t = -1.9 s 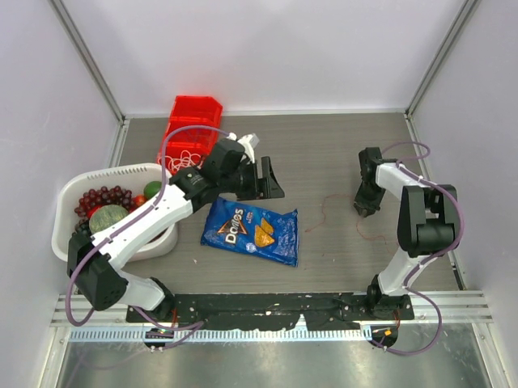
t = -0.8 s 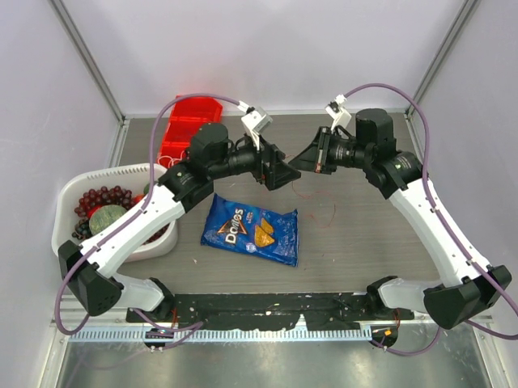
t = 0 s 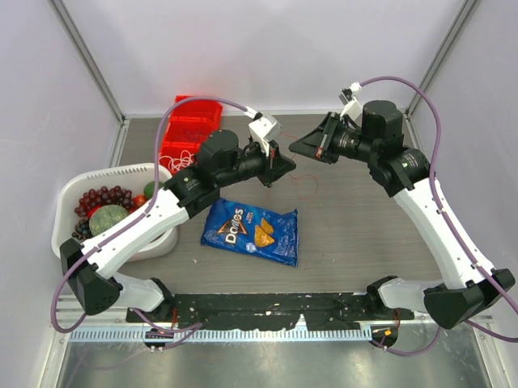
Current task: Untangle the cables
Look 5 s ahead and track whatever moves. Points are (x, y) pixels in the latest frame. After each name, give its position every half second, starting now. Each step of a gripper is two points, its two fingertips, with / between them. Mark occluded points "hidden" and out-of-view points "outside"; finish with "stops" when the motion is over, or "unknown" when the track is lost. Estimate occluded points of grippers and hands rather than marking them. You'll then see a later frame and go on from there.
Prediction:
thin red cable: (295, 168) (292, 169) (289, 175) (294, 182) (298, 183) (271, 153) (256, 136) hidden hidden hidden hidden
robot's left gripper: (295, 164)/(295, 164) (278, 152)/(296, 172) (268, 143)/(283, 152) (292, 161)/(307, 172) (291, 159)/(294, 161) (280, 145)/(281, 145) (221, 92)/(221, 92) (180, 94)/(181, 93) (175, 90)/(175, 90) (175, 105)/(183, 98) (170, 103)/(189, 88)
robot's right gripper: (291, 147)/(291, 147) (293, 148)/(293, 148) (289, 158)/(289, 158) (291, 150)/(291, 150) (292, 149)/(292, 149) (310, 128)/(328, 140) (343, 140)/(365, 150) (351, 145)/(372, 154) (356, 147)/(376, 157) (352, 147)/(371, 157) (348, 152)/(366, 162)

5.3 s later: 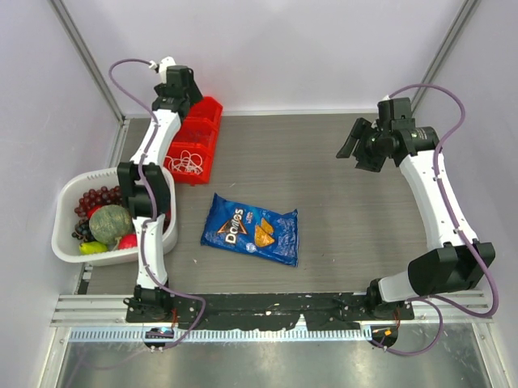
white cable: (182, 162) (182, 162) (182, 162) (182, 162) (188, 162) (196, 161) stops
robot's left gripper: (178, 104)/(195, 95) (208, 126)/(224, 125) (204, 129)/(221, 127) (206, 129)/(224, 125) (213, 128)/(222, 125) (217, 125)/(220, 124) (215, 121)/(215, 121) (206, 107)/(206, 107) (194, 122)/(206, 116) (192, 107)/(202, 98) (157, 116)/(161, 106)
robot's right gripper: (339, 156)/(356, 165) (336, 163)/(354, 171) (336, 163)/(354, 172) (334, 165)/(352, 173) (334, 165)/(351, 174) stops

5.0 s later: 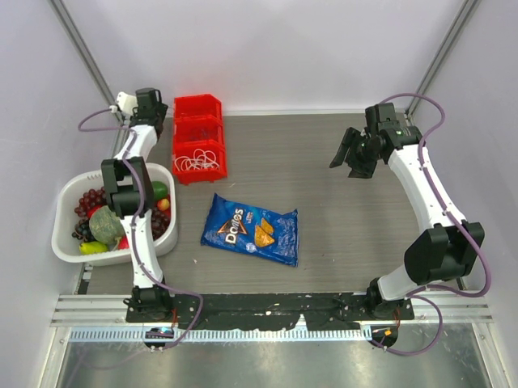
thin red cable: (180, 111) (180, 111) (180, 111) (180, 111) (183, 103) (194, 82) (192, 51) (190, 37) (195, 50) (199, 62) (195, 52)
robot's left gripper: (158, 117)/(162, 107) (169, 112)/(170, 104) (173, 119)/(174, 112) (176, 114)/(176, 111) (178, 92)/(178, 91) (180, 68)/(180, 68) (175, 28)/(175, 28) (169, 16)/(169, 16) (173, 26)/(173, 26) (186, 45)/(186, 45) outside
robot's right gripper: (331, 167)/(348, 175) (331, 164)/(348, 173) (330, 164)/(347, 173) (330, 164)/(347, 173) (330, 163)/(346, 172) (329, 162)/(346, 170) (329, 160)/(346, 168) (329, 160)/(345, 169) (328, 160)/(345, 169) (313, 146)/(329, 154) (249, 116)/(263, 119)

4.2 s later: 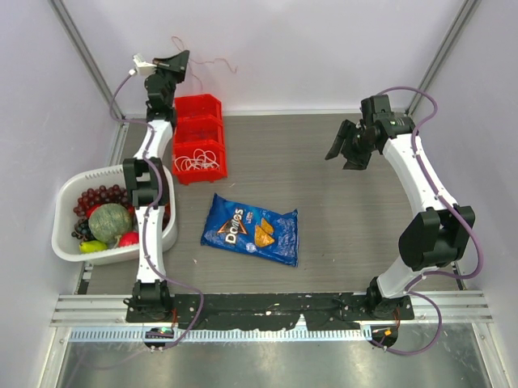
thin red cable: (201, 66) (197, 57) (193, 48) (190, 41) (191, 38) (199, 40) (203, 42) (203, 41) (213, 42) (219, 43) (173, 18)
robot's left gripper: (186, 51)/(186, 51) (171, 10)/(171, 10) (162, 6)/(162, 6) (159, 1)/(159, 1) outside outside outside (173, 0)/outside (184, 1)/(184, 1) (190, 4)/(190, 4) outside
robot's right gripper: (326, 159)/(343, 167) (283, 140)/(298, 146) (217, 113)/(229, 113) (190, 131)/(202, 128) (182, 142)/(195, 135) (184, 142)/(198, 134) (188, 139)/(204, 130) (180, 130)/(194, 121) (186, 138)/(193, 133) (189, 131)/(190, 130) (192, 131)/(192, 131)

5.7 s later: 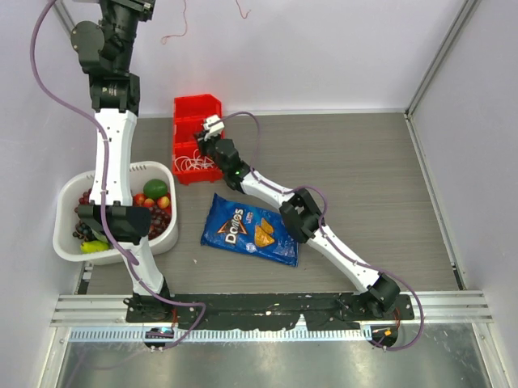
thin red cable: (196, 11) (191, 27) (193, 43) (203, 58) (207, 72) (190, 91) (185, 97) (192, 104) hidden hidden hidden
robot's left gripper: outside outside (164, 4)/(164, 4) (182, 34)/(182, 34) (187, 58)/(187, 58) (178, 79)/(178, 79) (176, 83)/(176, 83) (192, 87)/(192, 87) (189, 105)/(189, 105) (176, 92)/(176, 92) (179, 94)/(179, 94)
robot's right gripper: (192, 136)/(193, 136) (183, 140)/(195, 135) (214, 117)/(229, 115) (294, 149)/(310, 149) (319, 154)/(336, 154) stops

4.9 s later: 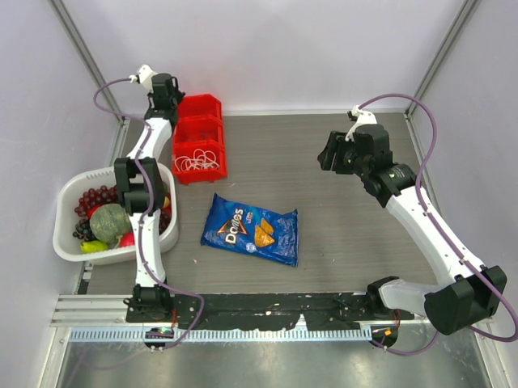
robot's left gripper: (176, 92)/(176, 92) (189, 102)/(189, 102) (193, 111)/(194, 107) (187, 105)/(193, 92) (172, 100)/(181, 80) (153, 110)/(156, 94) (158, 115)/(159, 104) (161, 104)/(161, 104) (198, 104)/(198, 104) (194, 108)/(194, 108) (191, 111)/(194, 100)

